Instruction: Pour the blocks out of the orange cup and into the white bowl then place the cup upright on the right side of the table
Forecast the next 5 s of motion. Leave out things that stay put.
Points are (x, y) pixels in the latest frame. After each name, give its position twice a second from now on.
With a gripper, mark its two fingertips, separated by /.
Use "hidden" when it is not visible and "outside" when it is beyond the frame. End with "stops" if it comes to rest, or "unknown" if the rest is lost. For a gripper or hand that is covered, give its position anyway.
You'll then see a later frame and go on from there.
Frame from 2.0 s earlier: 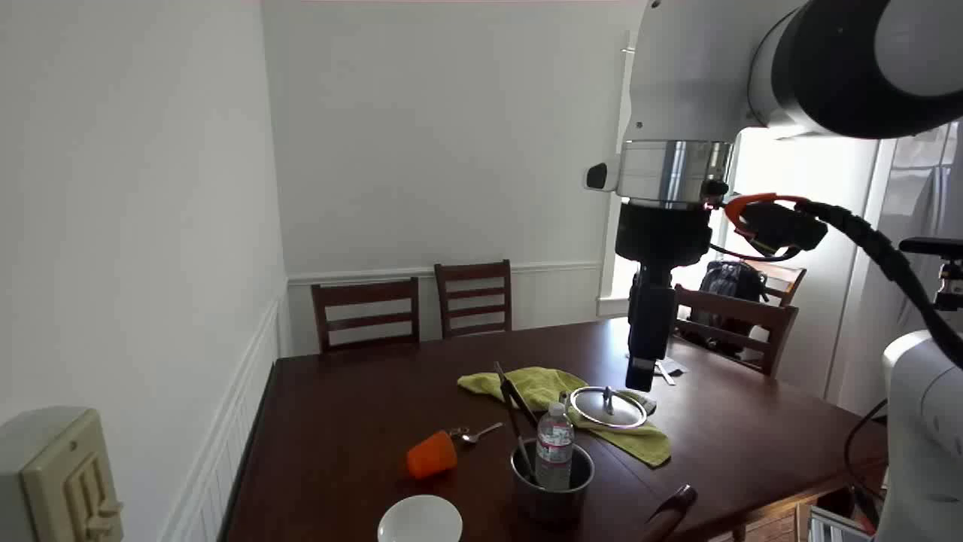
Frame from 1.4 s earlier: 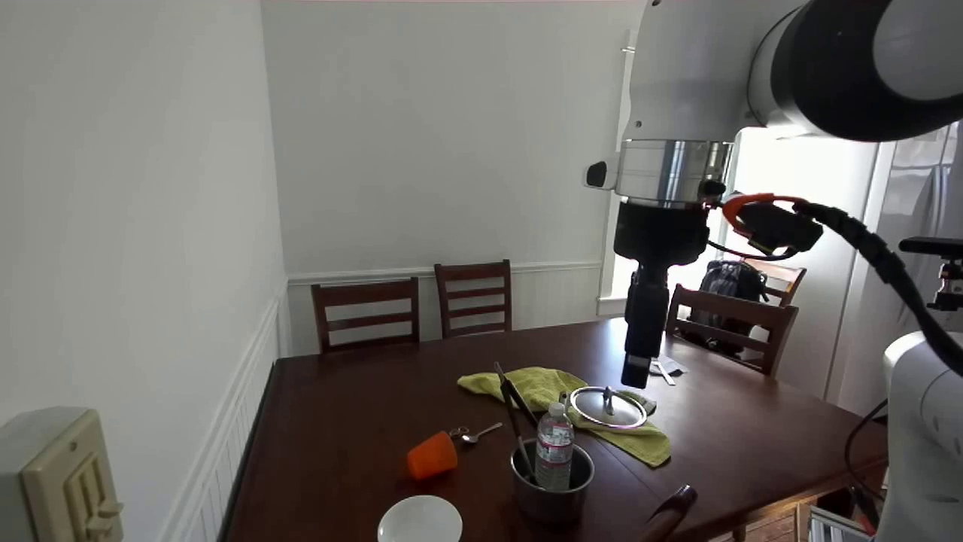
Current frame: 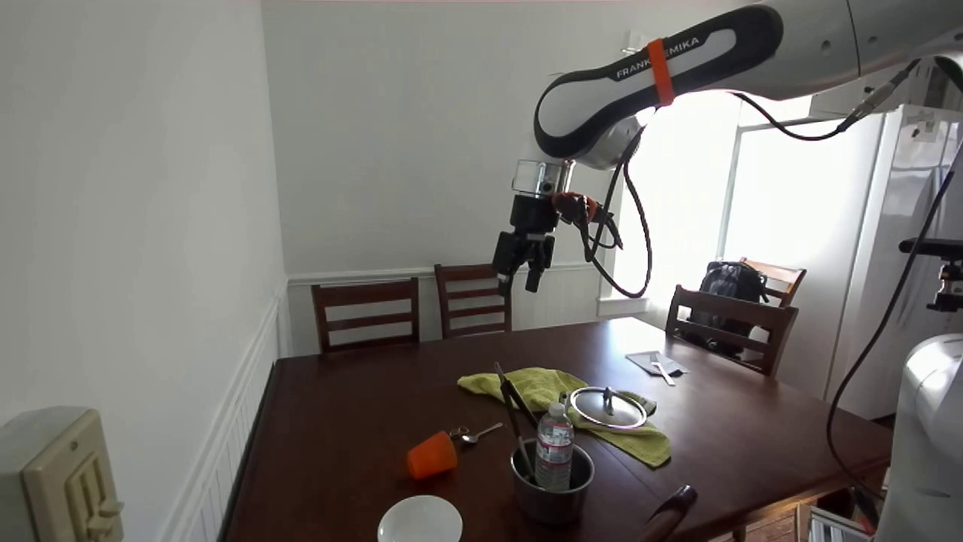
orange cup: (432, 456) (432, 456) (432, 456) (432, 456) (432, 456) (432, 456) (411, 454) (408, 451) (409, 458) (411, 470) (411, 490)
black tongs: (521, 419) (521, 419) (521, 419) (521, 419) (521, 420) (519, 427) (510, 439) (503, 438) stops
metal spoon: (479, 434) (479, 434) (479, 434) (479, 434) (479, 434) (479, 434) (475, 436) (461, 432) stops
gripper: (531, 289)/(504, 294) (518, 316)/(496, 317) (500, 379)/(485, 380) (487, 392)/(472, 396) (463, 423)/(447, 432) (448, 445)/(433, 456) (429, 451)/(424, 456) (415, 447)/(414, 448) (408, 444)/(407, 445) (418, 448)/(419, 449) (433, 483)/(437, 483)

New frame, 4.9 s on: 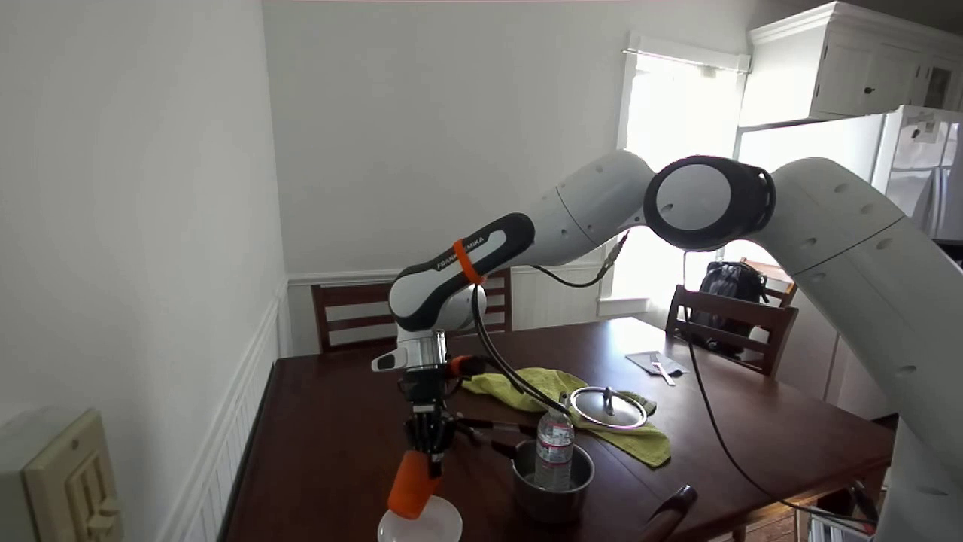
orange cup: (414, 483) (405, 505) (396, 504) (394, 473) (412, 452) (408, 447) (372, 426) (370, 402) (425, 377) (484, 351) (504, 357)
green block: hidden hidden hidden hidden (427, 491) (422, 523) stops
blue block: hidden hidden hidden hidden (424, 501) (410, 528) stops
gripper: (434, 474)/(437, 474) (432, 491)/(436, 490) (418, 496)/(423, 495) (420, 467)/(424, 467) (438, 460)/(443, 460) (431, 458)/(435, 459) (397, 432)/(402, 433) (392, 403)/(396, 404) (441, 367)/(444, 368) (502, 354)/(504, 356) (518, 360)/(520, 362)

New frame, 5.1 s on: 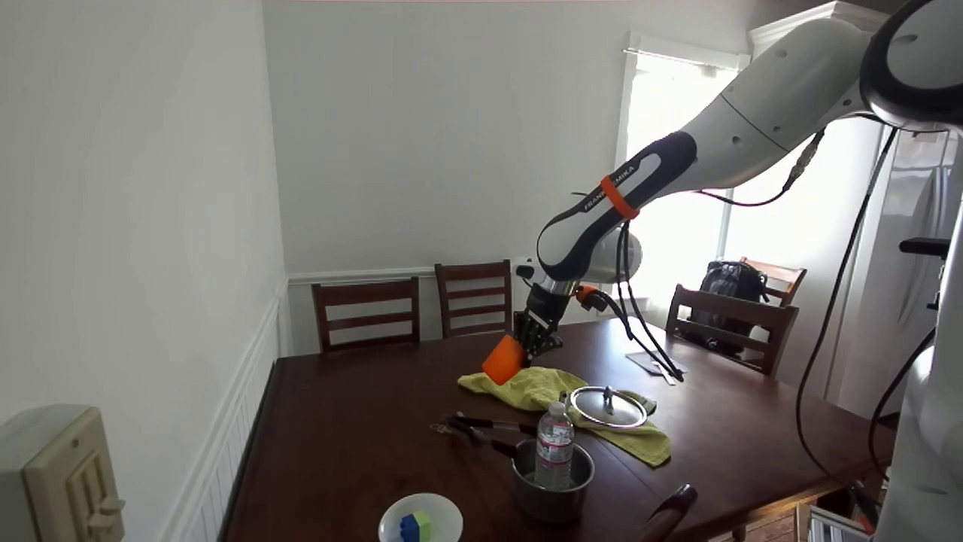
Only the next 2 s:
orange cup: (506, 358) (545, 340) (533, 352) (516, 375) (518, 390)
gripper: (522, 364)/(524, 366) (562, 336)/(563, 337) (545, 351)/(546, 353) (521, 378)/(522, 379) (528, 386)/(529, 387)

